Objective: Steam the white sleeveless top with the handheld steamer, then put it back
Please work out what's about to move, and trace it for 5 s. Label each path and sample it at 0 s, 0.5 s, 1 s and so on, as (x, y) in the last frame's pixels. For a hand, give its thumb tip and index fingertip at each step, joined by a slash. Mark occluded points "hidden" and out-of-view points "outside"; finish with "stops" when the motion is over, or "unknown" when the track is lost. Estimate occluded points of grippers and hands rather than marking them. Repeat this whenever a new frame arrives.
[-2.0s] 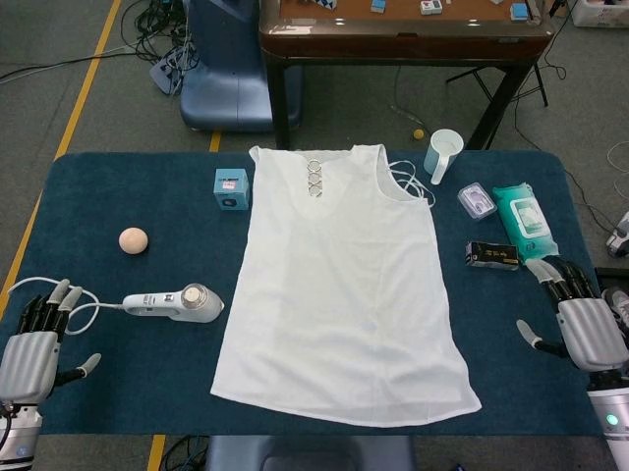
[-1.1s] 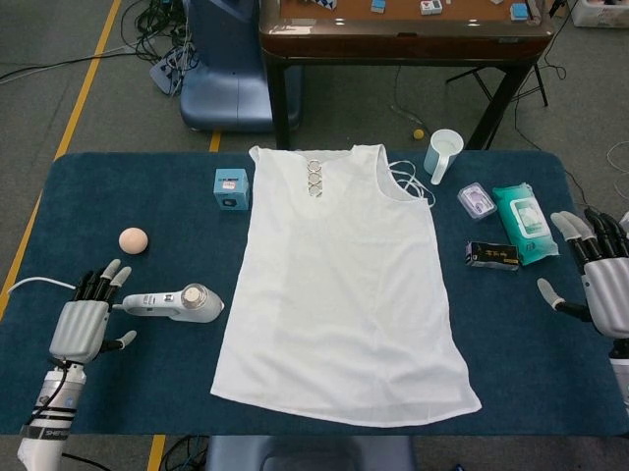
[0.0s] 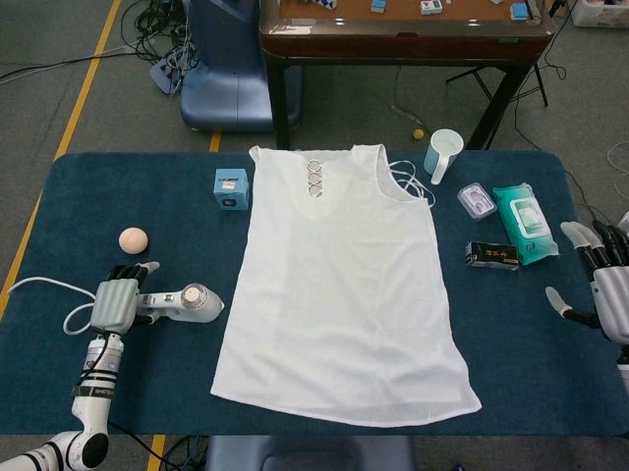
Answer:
white handheld steamer: (179, 304) (179, 304) (175, 300) (176, 299) (180, 298) (192, 296) (214, 291) (255, 298) (278, 314) (289, 312) (295, 319)
left robot hand: (160, 312)/(159, 264) (165, 310)/(168, 264) (163, 305)/(164, 272) (164, 303)/(166, 278) (168, 302)/(171, 279) (178, 300)/(181, 275) (197, 295)/(200, 270) (239, 300)/(242, 274) (264, 313)/(266, 288) (275, 314)/(278, 291) (281, 320)/(288, 298)
right robot hand: (548, 287)/(562, 224) (552, 289)/(568, 227) (552, 291)/(567, 228) (554, 293)/(570, 230) (549, 297)/(563, 235) (520, 315)/(522, 256) (469, 345)/(451, 294) (438, 357)/(401, 327) (429, 363)/(390, 334) (424, 365)/(387, 338) (426, 368)/(387, 340)

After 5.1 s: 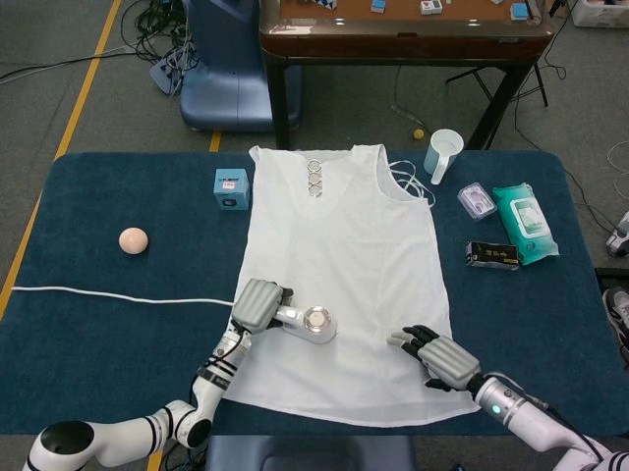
white handheld steamer: (297, 320) (287, 313) (273, 301) (284, 302) (285, 295) (264, 278) (297, 293) (294, 292) (270, 284) (255, 285) (236, 287)
left robot hand: (282, 321)/(290, 299) (273, 314)/(281, 291) (258, 304)/(266, 281) (269, 304)/(277, 281) (270, 297)/(278, 274) (251, 282)/(255, 259) (283, 296)/(291, 275) (280, 294)/(287, 273) (256, 287)/(263, 265) (241, 288)/(249, 266) (222, 288)/(229, 265)

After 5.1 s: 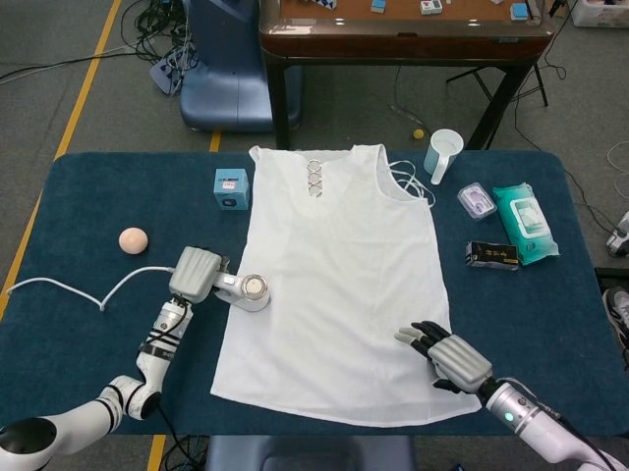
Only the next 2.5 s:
white handheld steamer: (233, 287) (194, 281) (176, 285) (173, 290) stops
left robot hand: (219, 288)/(226, 265) (180, 285)/(182, 260) (162, 289)/(162, 264) (159, 297)/(162, 258) (154, 303)/(157, 241) (148, 306)/(143, 240)
right robot hand: (434, 366)/(395, 336) (439, 321)/(415, 280) (454, 294)/(435, 247) (461, 290)/(444, 242) (466, 287)/(450, 238) (473, 284)/(459, 235)

